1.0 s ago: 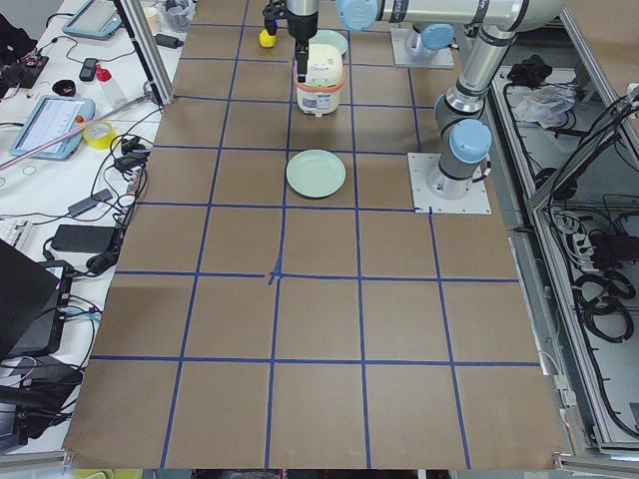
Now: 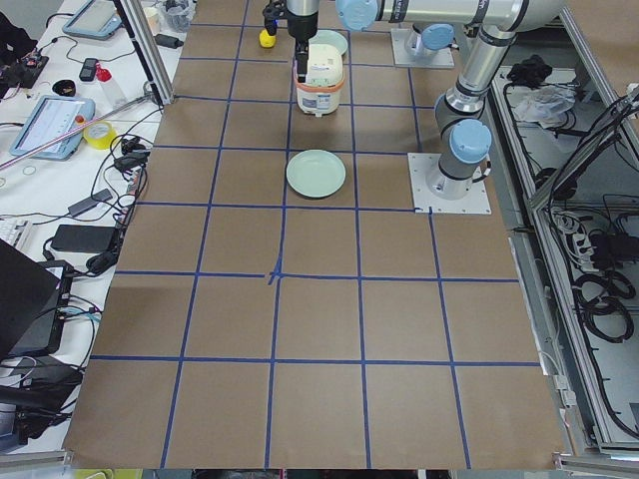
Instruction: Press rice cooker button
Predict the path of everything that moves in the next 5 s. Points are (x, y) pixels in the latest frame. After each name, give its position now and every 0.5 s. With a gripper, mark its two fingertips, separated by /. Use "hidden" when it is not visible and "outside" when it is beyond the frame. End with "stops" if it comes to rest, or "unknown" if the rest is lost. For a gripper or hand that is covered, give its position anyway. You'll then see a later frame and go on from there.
right gripper: outside outside outside outside outside outside (316, 20)/(316, 18) (316, 29)/(316, 27) (317, 39)/(317, 37) (317, 45)/(317, 43) (316, 36)/(316, 35)

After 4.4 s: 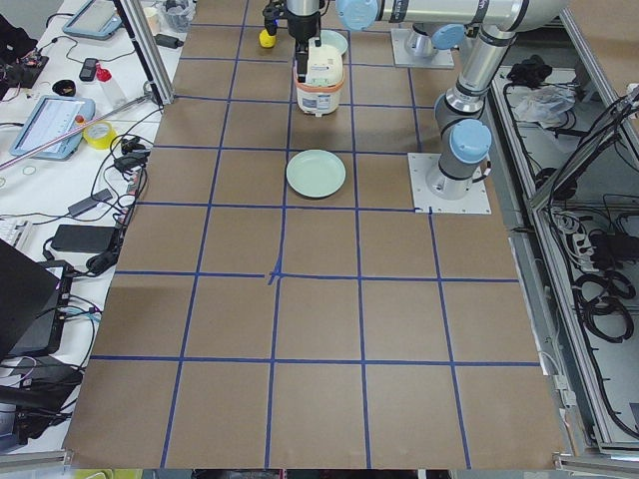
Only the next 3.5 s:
white rice cooker lid: (321, 65) (322, 61) (324, 56) stops
right gripper: (318, 47)/(318, 45) (317, 38)/(317, 36) (316, 29)/(316, 27) (315, 20)/(315, 18) outside outside outside outside

